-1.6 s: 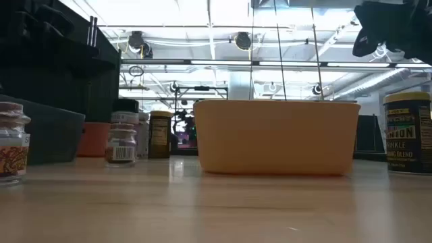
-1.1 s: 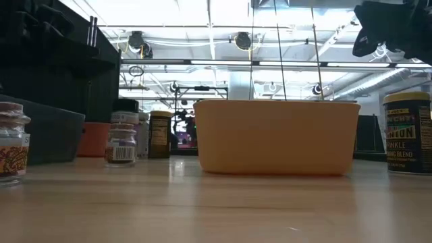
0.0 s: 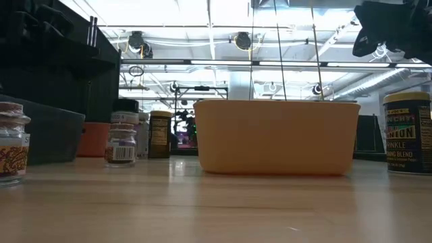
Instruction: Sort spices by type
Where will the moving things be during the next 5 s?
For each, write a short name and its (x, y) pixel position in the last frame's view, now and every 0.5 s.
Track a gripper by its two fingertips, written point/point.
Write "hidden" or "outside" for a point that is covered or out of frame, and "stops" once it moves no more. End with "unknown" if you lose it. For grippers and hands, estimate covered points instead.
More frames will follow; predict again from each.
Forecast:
robot's left gripper: (114, 67)/(97, 53) (114, 67)/(97, 53) (114, 67)/(97, 53) (114, 37)/(97, 10) (113, 23)/outside (108, 9)/outside (109, 1)/outside outside outside (148, 7)/outside (151, 18)/outside
robot's right gripper: (361, 6)/(356, 9) (361, 6)/(356, 9) (361, 6)/(356, 9) (361, 5)/(357, 8) outside outside (301, 15)/(300, 19) (301, 17)/(300, 21) stops

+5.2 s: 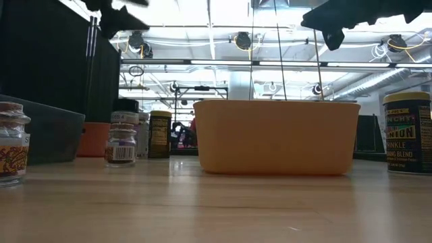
purple-label spice bottle with black cap: (125, 130) (125, 130) (125, 130) (125, 130) (126, 129) (125, 129) (125, 130) (124, 130) (124, 130) (124, 130) (130, 106)
robot's left gripper: (148, 33)/(148, 11) (140, 63)/(135, 50) (132, 76)/(127, 69) (128, 97)/(122, 94) (133, 104)/(130, 102) (131, 104)/(129, 101) (132, 104)/(129, 102) (131, 100)/(127, 97) (132, 109)/(129, 108) (130, 116)/(129, 118) (131, 110)/(130, 108)

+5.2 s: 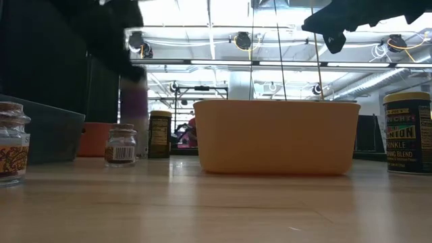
purple-label spice bottle with black cap: (133, 94) (74, 49) (41, 97) (47, 116) (51, 121) (49, 125) stops
robot's left gripper: (142, 81)/(140, 76) (85, 44)/(78, 33) (56, 82)/(49, 78) (61, 103)/(54, 103) (65, 101)/(58, 101) (59, 109)/(54, 110) (58, 110)/(53, 111) (57, 110)/(53, 110) (58, 97)/(54, 95) (65, 78)/(61, 73) (113, 16)/(110, 7)
robot's right gripper: (302, 24)/(301, 27) (300, 31)/(300, 35) (299, 36)/(298, 39) stops

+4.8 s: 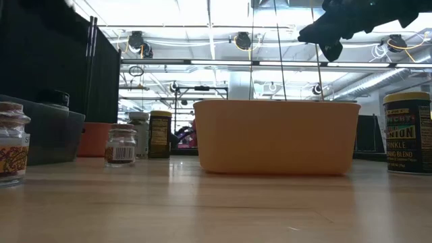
robot's left gripper: (95, 40)/(91, 31) outside (142, 25)/(139, 26) (133, 31)/(135, 37) (131, 25)/(135, 34) stops
robot's right gripper: (298, 35)/(298, 39) (295, 27)/(294, 31) (293, 50)/(295, 52) (325, 84)/(329, 84) (321, 100)/(332, 100) (313, 108)/(327, 109) (311, 109)/(325, 110) (312, 114)/(327, 115) (315, 126)/(330, 126) (313, 126)/(328, 126) (307, 129)/(323, 130)

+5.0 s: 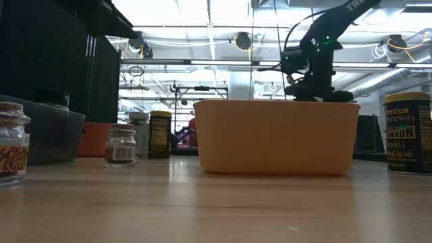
robot's left gripper: (133, 26)/(138, 36) (133, 26)/(138, 36) (133, 26)/(138, 35) (134, 23)/(140, 32) (135, 24)/(140, 34) (135, 25)/(140, 34) (134, 25)/(141, 34) (135, 25)/(141, 34) (144, 26)/(147, 29) (146, 17)/(147, 10) (147, 11)/outside
robot's right gripper: (307, 129)/(323, 130) (311, 134)/(324, 135) (299, 103)/(309, 106) (270, 88)/(278, 91) (262, 104)/(265, 105) (259, 122)/(262, 123) (255, 123)/(259, 125) (255, 98)/(260, 100) (240, 46)/(243, 51) (255, 43)/(256, 50) (253, 19)/(251, 27)

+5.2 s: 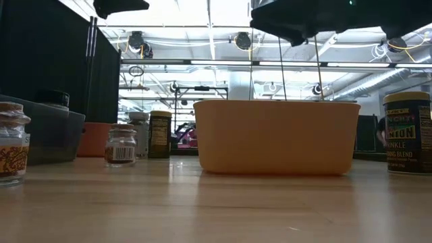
small glass spice jar with barcode: (121, 145) (121, 145) (121, 145) (121, 145) (121, 145) (121, 145) (121, 145) (122, 145) (122, 145) (118, 139) (176, 80)
robot's left gripper: (150, 4)/outside (160, 9)/outside (167, 9)/outside (153, 16)/outside (135, 75)/(128, 66) (128, 111)/(120, 109) (129, 128)/(121, 128) (132, 136)/(125, 136) (133, 155)/(127, 160) (129, 156)/(124, 159) (184, 71)/(177, 64)
robot's right gripper: (251, 14)/(251, 22) (257, 6)/(263, 12) (277, 44)/(282, 45) (282, 41)/(285, 43) (279, 36)/(282, 39) (280, 37)/(282, 40) (280, 37)/(282, 40) (280, 37)/(282, 40) (280, 37)/(282, 40) (280, 37)/(282, 40) (289, 42)/(291, 46)

